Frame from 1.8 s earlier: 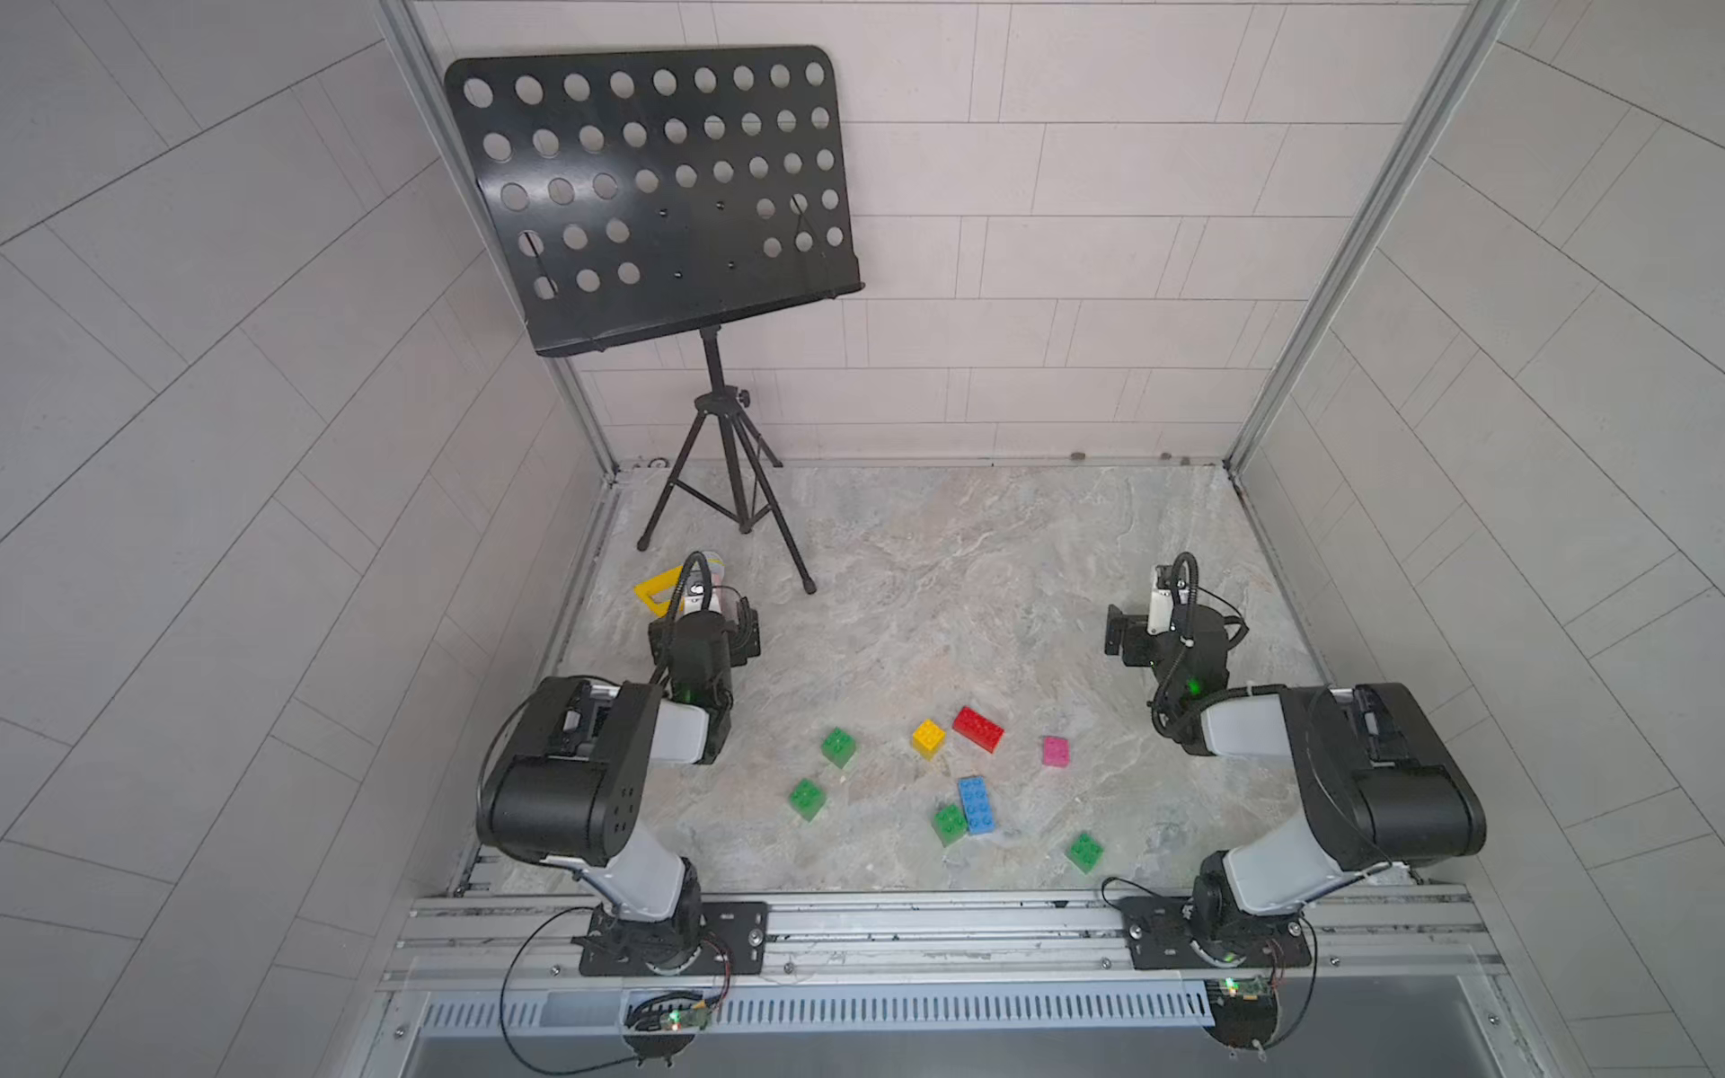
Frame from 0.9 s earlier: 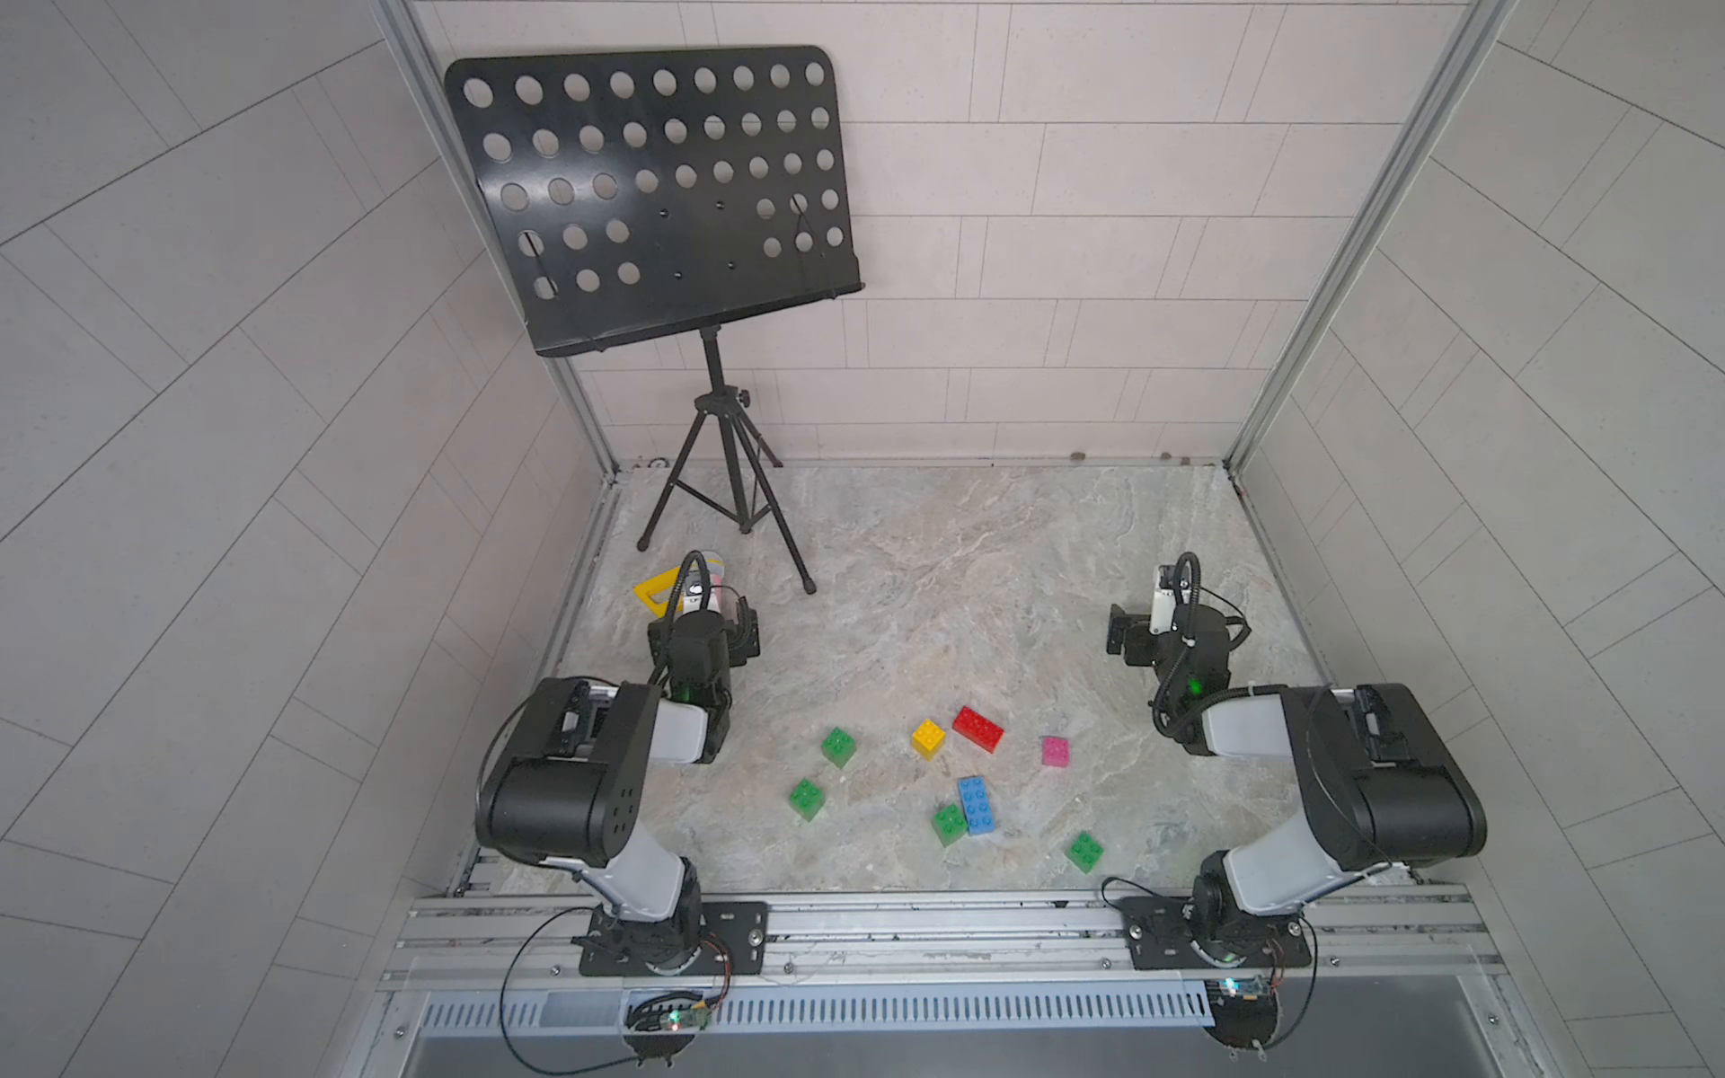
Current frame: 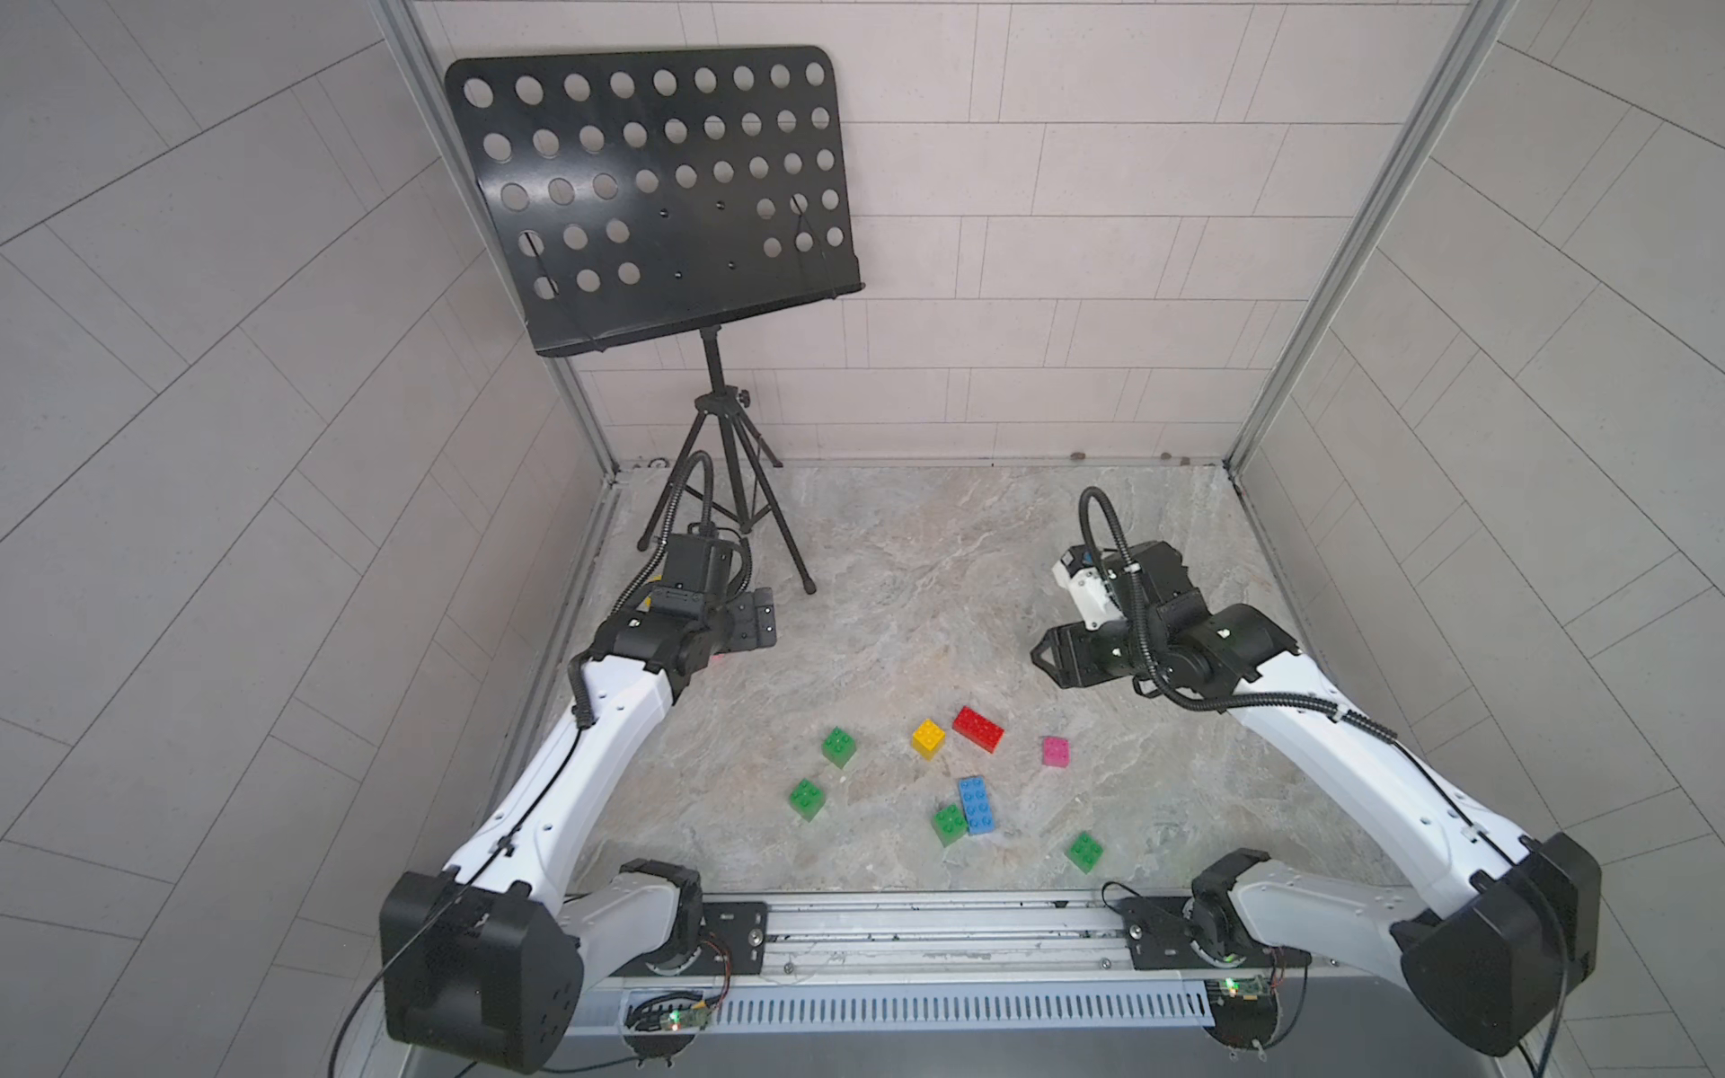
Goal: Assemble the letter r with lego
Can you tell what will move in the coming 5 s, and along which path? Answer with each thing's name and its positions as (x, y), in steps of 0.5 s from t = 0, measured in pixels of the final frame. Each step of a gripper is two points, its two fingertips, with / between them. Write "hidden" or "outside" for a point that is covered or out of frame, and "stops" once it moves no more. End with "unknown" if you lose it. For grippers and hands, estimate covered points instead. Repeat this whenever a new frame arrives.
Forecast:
left gripper: (698, 596)/(765, 593) (693, 628)/(757, 625) (687, 653)/(750, 641) (685, 666)/(747, 649) (686, 666)/(748, 649) (688, 666)/(750, 649) (685, 668)/(747, 653) (668, 687)/(727, 667) (651, 719)/(703, 689) (644, 735)/(695, 704) (644, 743)/(695, 711)
right gripper: (1038, 652)/(1089, 668) (933, 703)/(981, 693) (917, 732)/(962, 710) (910, 747)/(949, 722) (912, 747)/(944, 725) (914, 744)/(941, 723) (898, 733)/(924, 711) (857, 731)/(884, 710) (829, 750)/(855, 729) stops

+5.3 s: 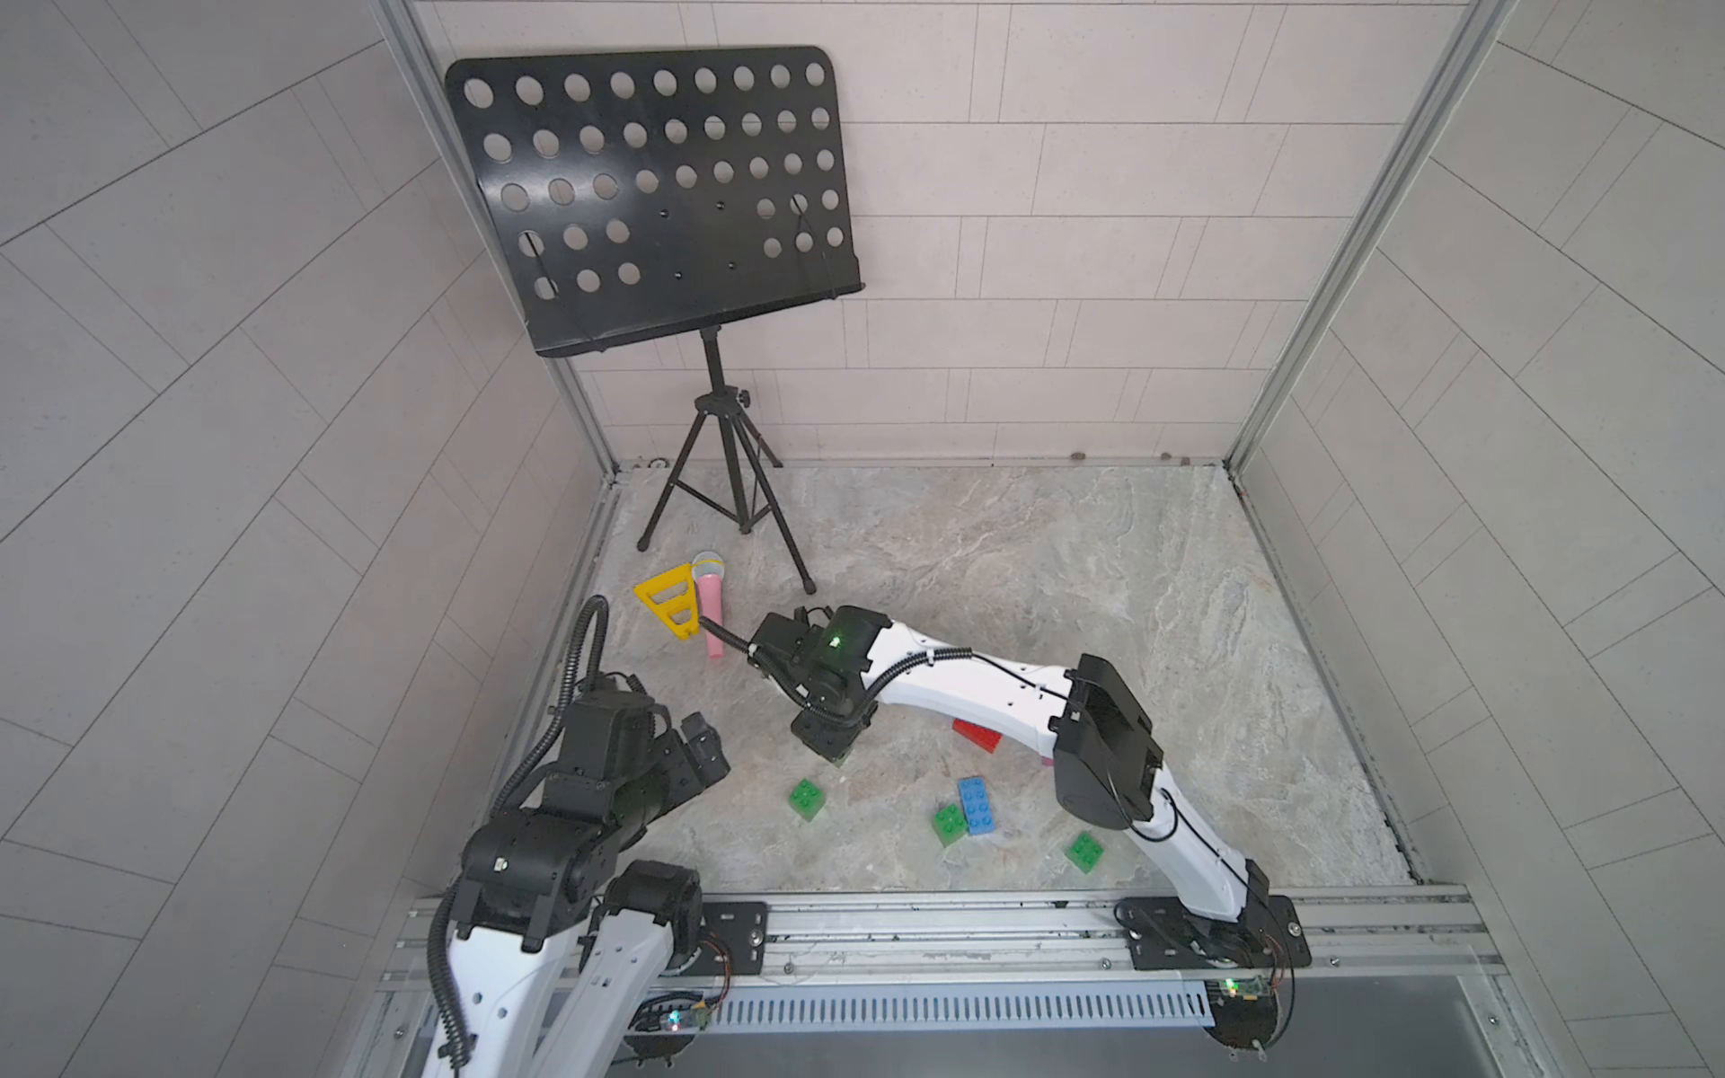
green square lego brick: (838, 747) (838, 747) (852, 749) (869, 755) (876, 755) hidden (884, 752) stops
left gripper: (644, 747)/(695, 714) (644, 747)/(695, 714) (647, 747)/(698, 714) (650, 747)/(701, 714) (650, 747)/(701, 714) (652, 746)/(703, 714) (655, 742)/(707, 711) (676, 731)/(732, 706) (690, 733)/(744, 706) stops
right gripper: (817, 747)/(844, 725) (819, 744)/(846, 722) (836, 749)/(862, 728) (854, 751)/(881, 730) (866, 754)/(897, 730) (886, 763)/(932, 731) (916, 729)/(962, 702) (986, 741)/(1032, 715) (979, 758)/(1024, 733) (963, 742)/(1007, 715) (962, 739)/(995, 714)

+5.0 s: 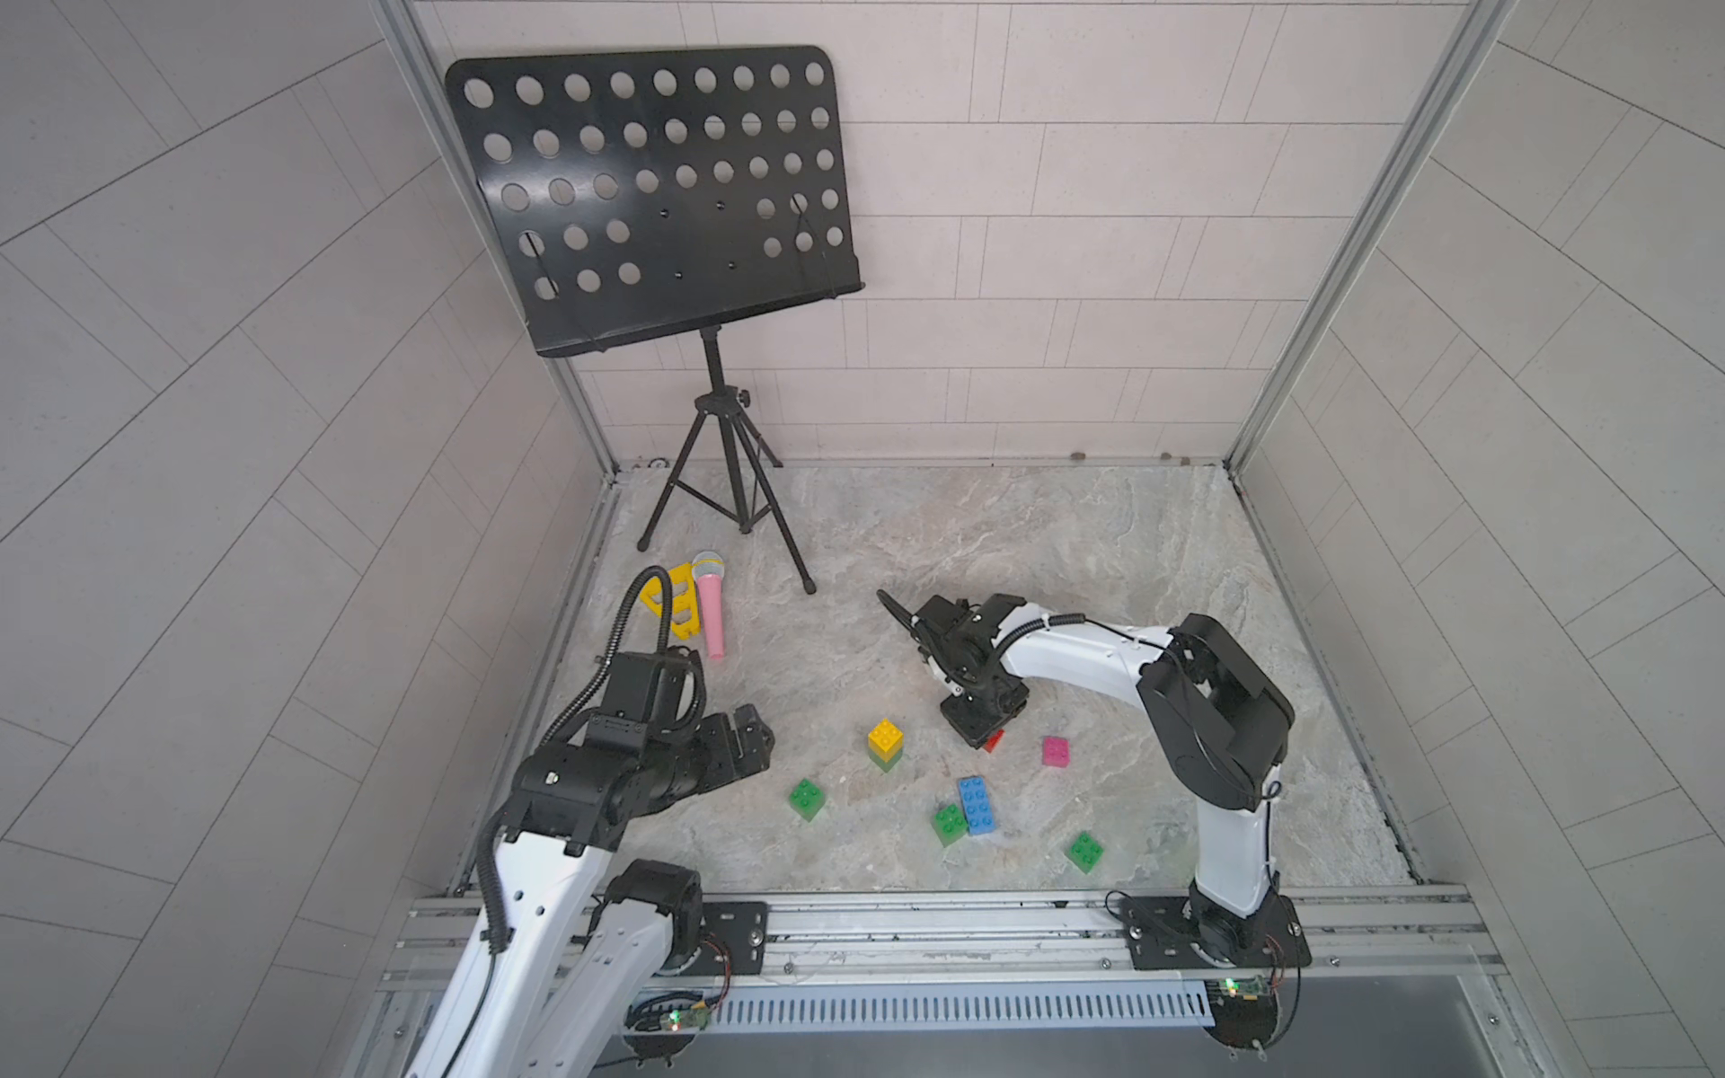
red long lego brick: (978, 728) (978, 728) (1008, 707) (1038, 701) (1056, 714) (1058, 717) (1062, 719) (1061, 728) stops
left gripper: (695, 733)/(749, 706) (695, 733)/(749, 706) (716, 722)/(774, 709) (734, 711)/(794, 711) stops
right gripper: (962, 738)/(995, 714) (962, 736)/(992, 714) (991, 711)/(1024, 698) (1021, 703)/(1057, 698) (1037, 717)/(1075, 716) (1039, 720)/(1076, 720) (1043, 722)/(1081, 722) (1042, 731)/(1080, 731) stops

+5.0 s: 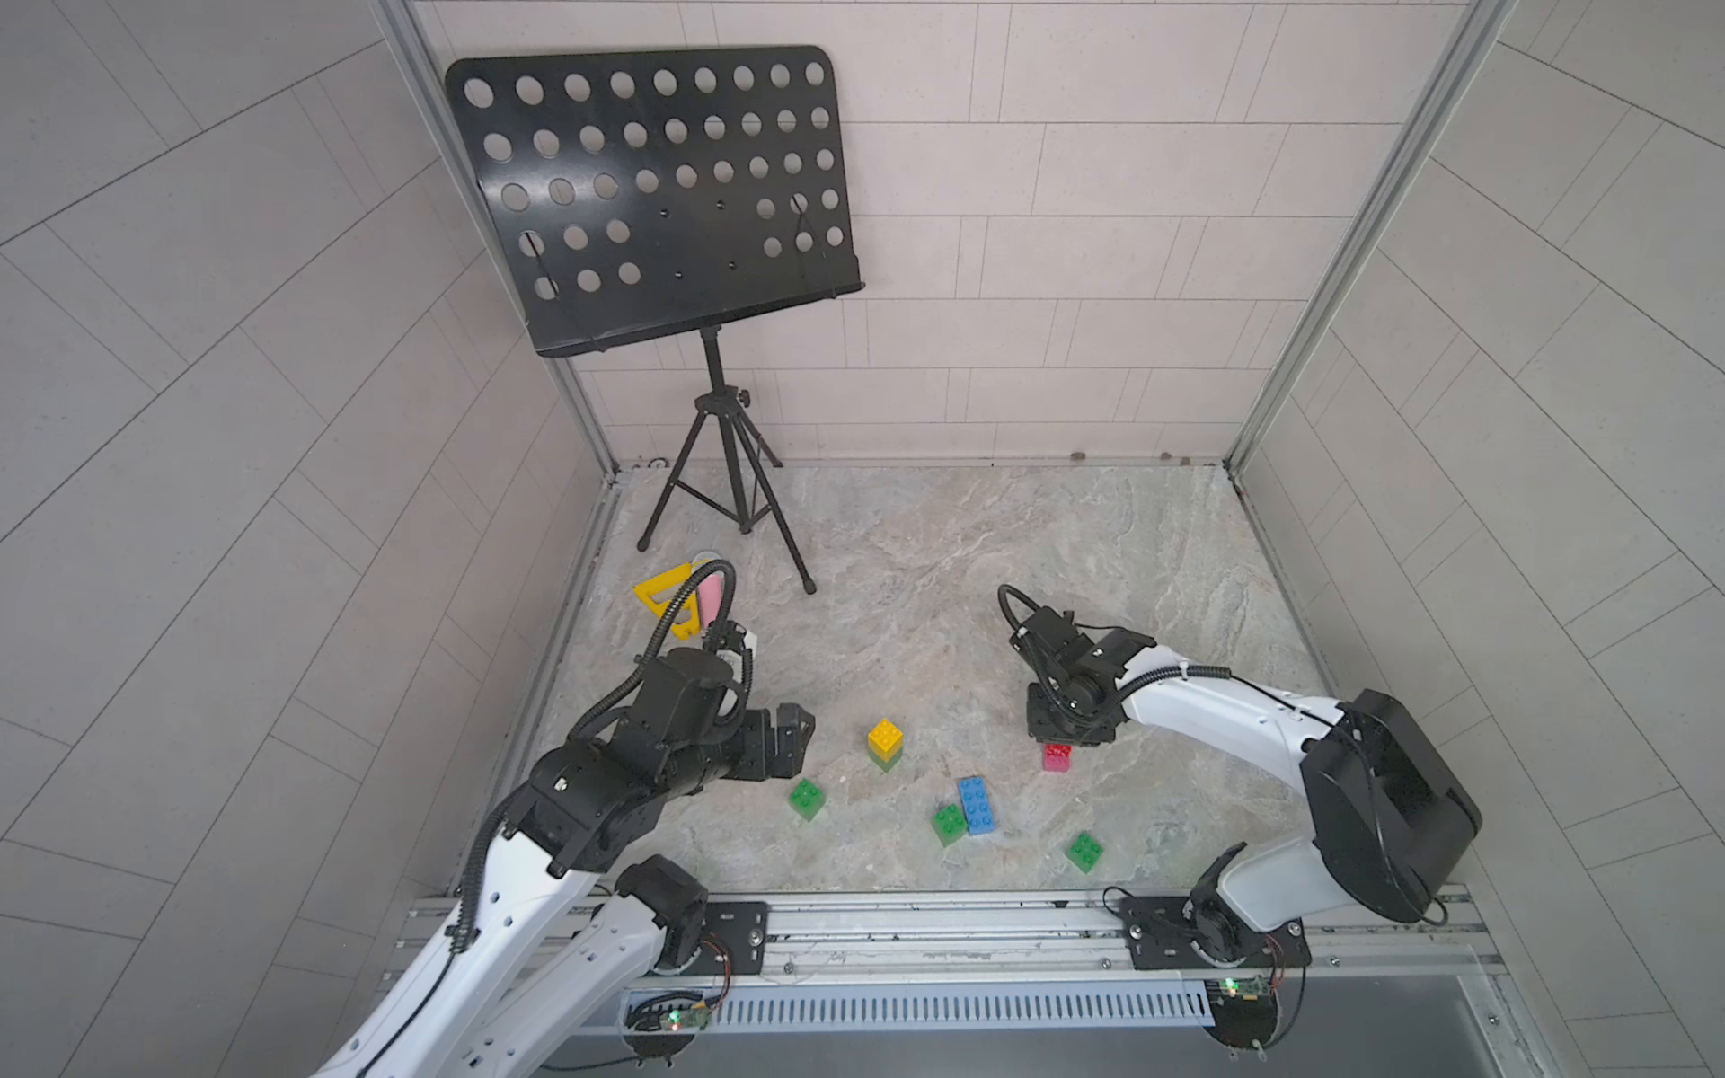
red long lego brick: (1054, 733) (1048, 730) hidden hidden (995, 709) (995, 709) hidden hidden hidden hidden hidden
pink square lego brick: (1054, 757) (1048, 755) (1046, 755) (1029, 744) (1006, 737) stops
right gripper: (1035, 733)/(1073, 736) (1030, 733)/(1067, 733) (1027, 738)/(1065, 738) (1010, 730)/(1048, 728) (986, 718)/(1021, 711) (978, 716)/(1013, 706) (982, 725)/(1017, 712) stops

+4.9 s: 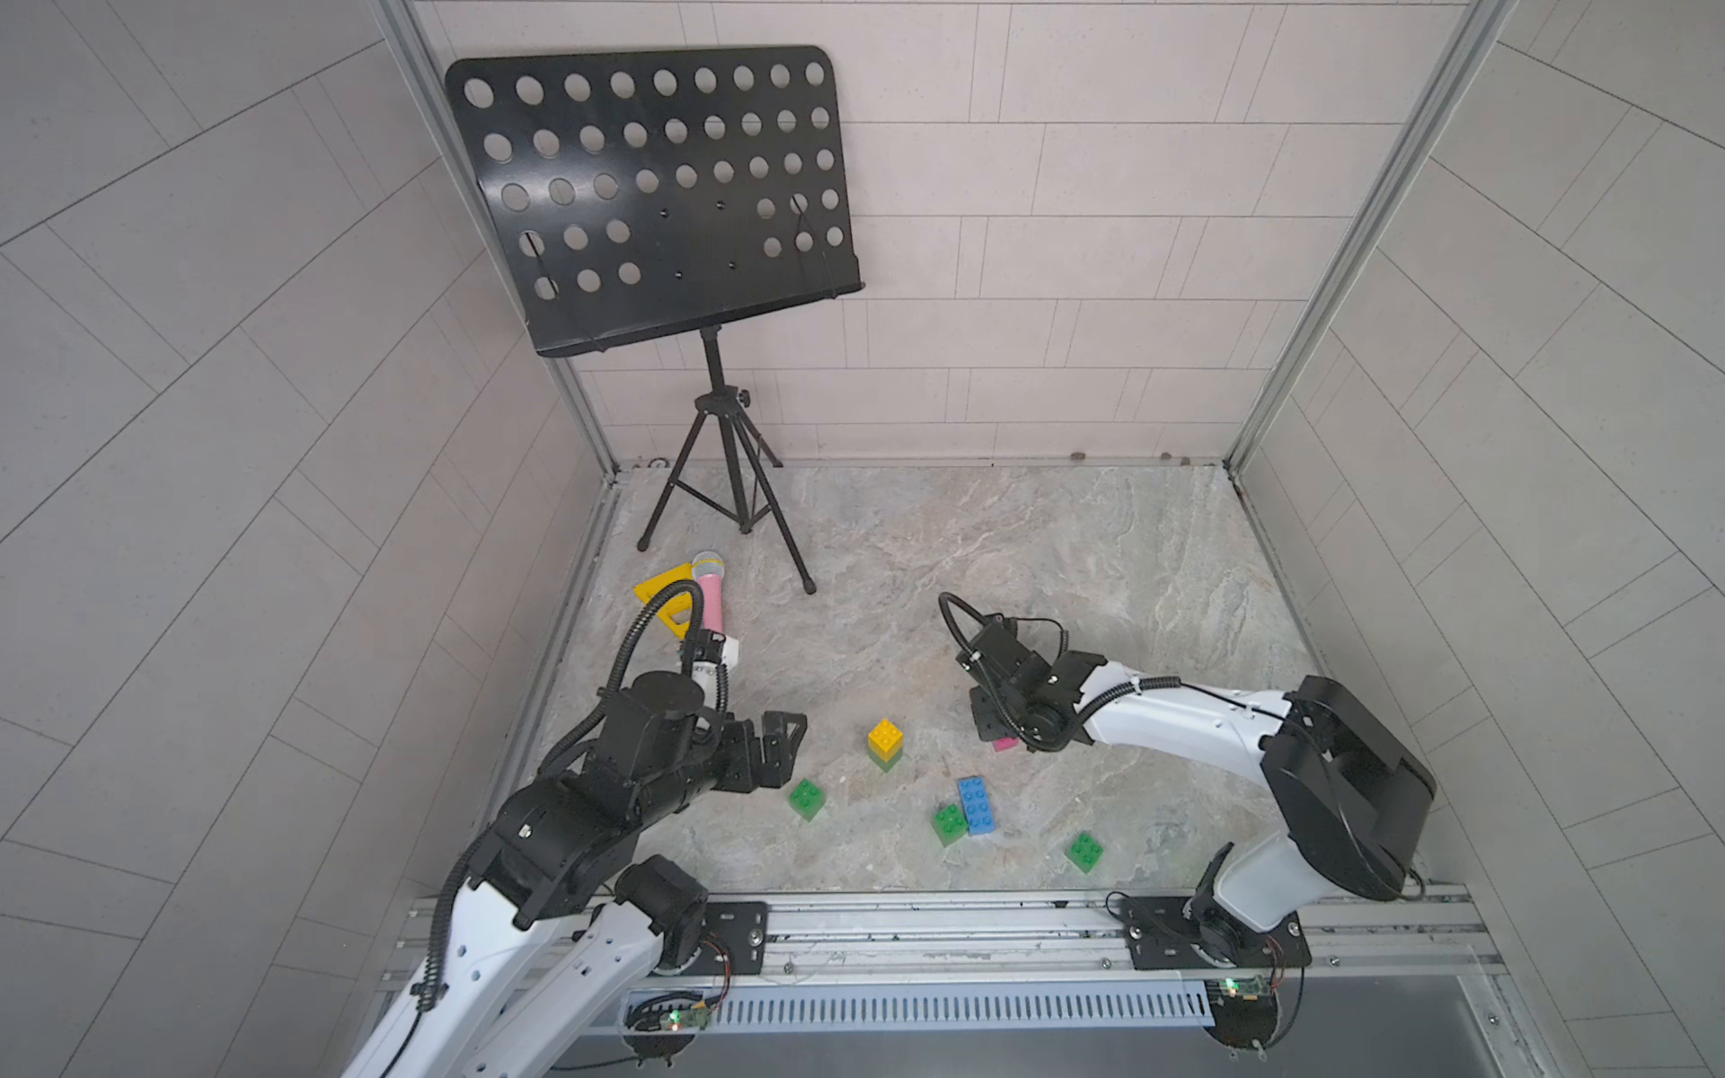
red long lego brick: hidden hidden hidden hidden hidden hidden hidden (949, 687) (921, 713) (900, 734) (894, 737)
left gripper: (728, 706)/(795, 717) (722, 711)/(792, 717) (709, 709)/(782, 711) (712, 706)/(784, 706) (712, 706)/(784, 706) (712, 706)/(784, 706) (712, 706)/(784, 706) (717, 704)/(788, 702) (737, 700)/(791, 699) (767, 695)/(804, 704) (785, 694)/(819, 710)
right gripper: (981, 733)/(1019, 722) (987, 744)/(1022, 736) (978, 741)/(1013, 736) (952, 711)/(987, 709) (930, 695)/(965, 690) (930, 695)/(965, 687) (938, 703)/(970, 690) (942, 707)/(972, 688) (918, 735)/(947, 713) (895, 754)/(925, 732) (889, 756)/(919, 735)

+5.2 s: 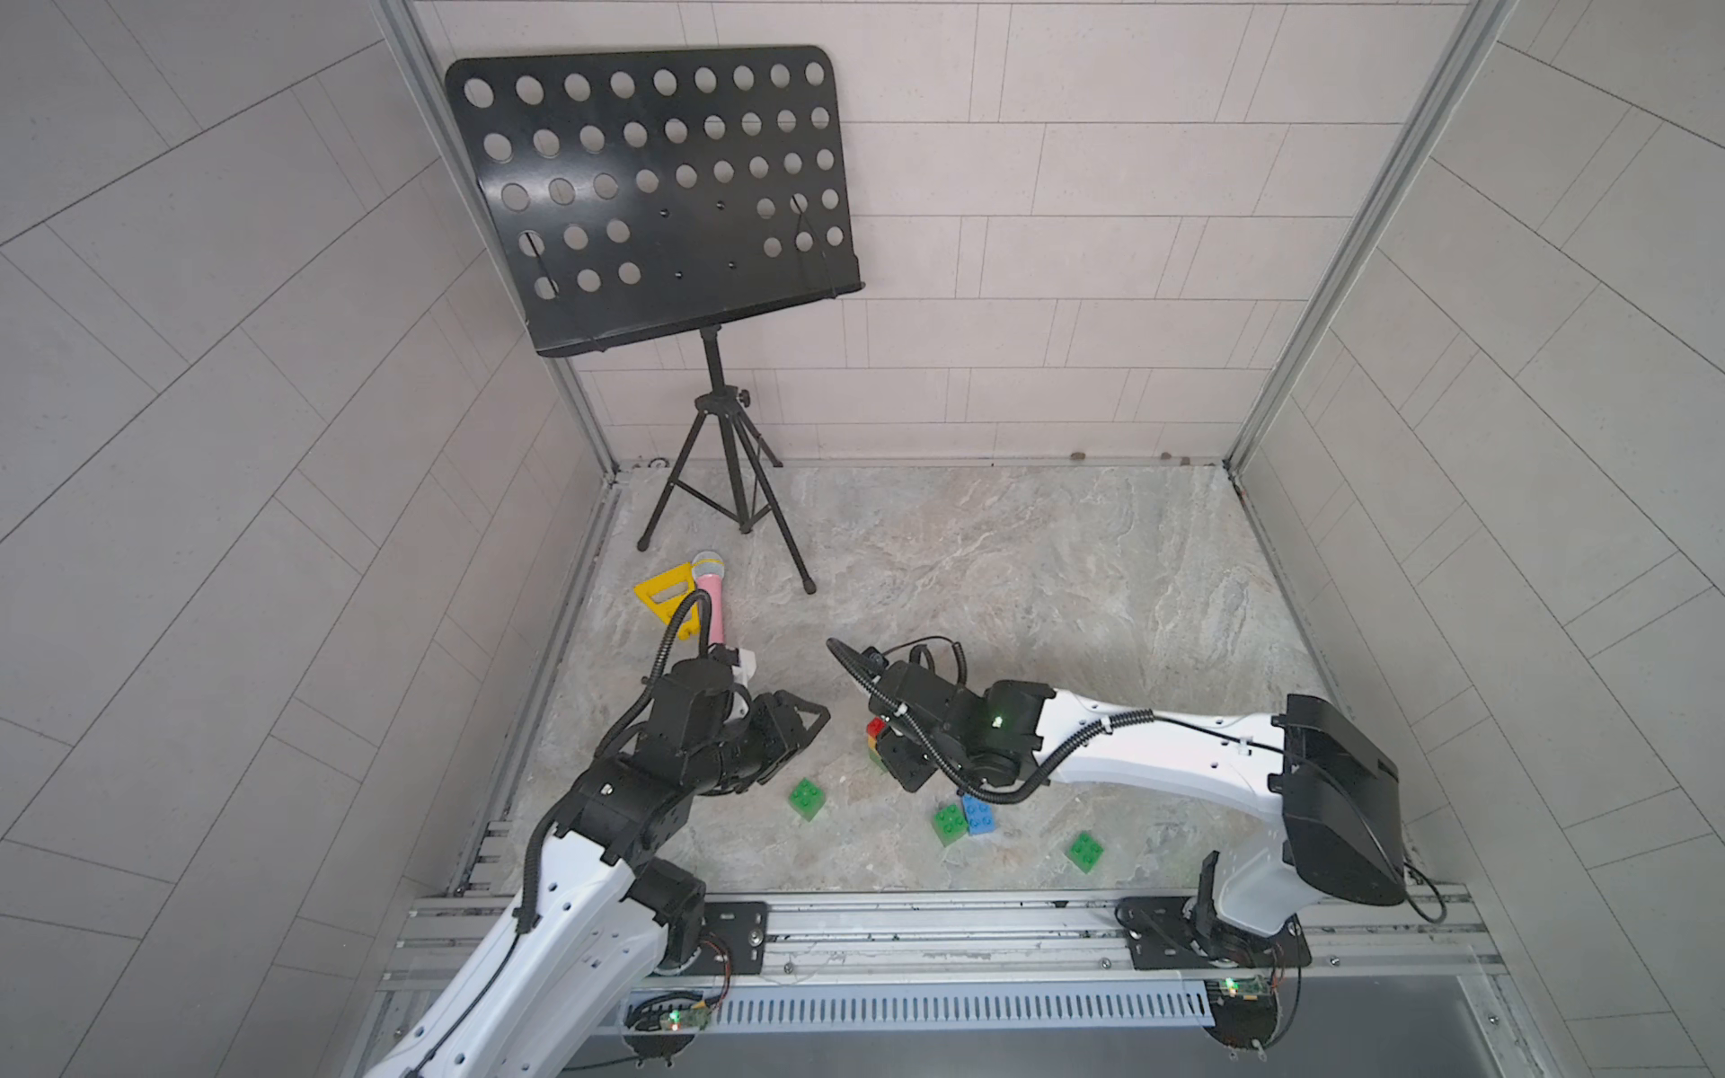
left gripper: (790, 695)/(825, 711) (812, 694)/(841, 712) (834, 693)/(857, 713) (853, 694)/(871, 716) (859, 701)/(874, 722) (864, 707)/(877, 729) (869, 711)/(880, 733) (871, 711)/(882, 733) stops

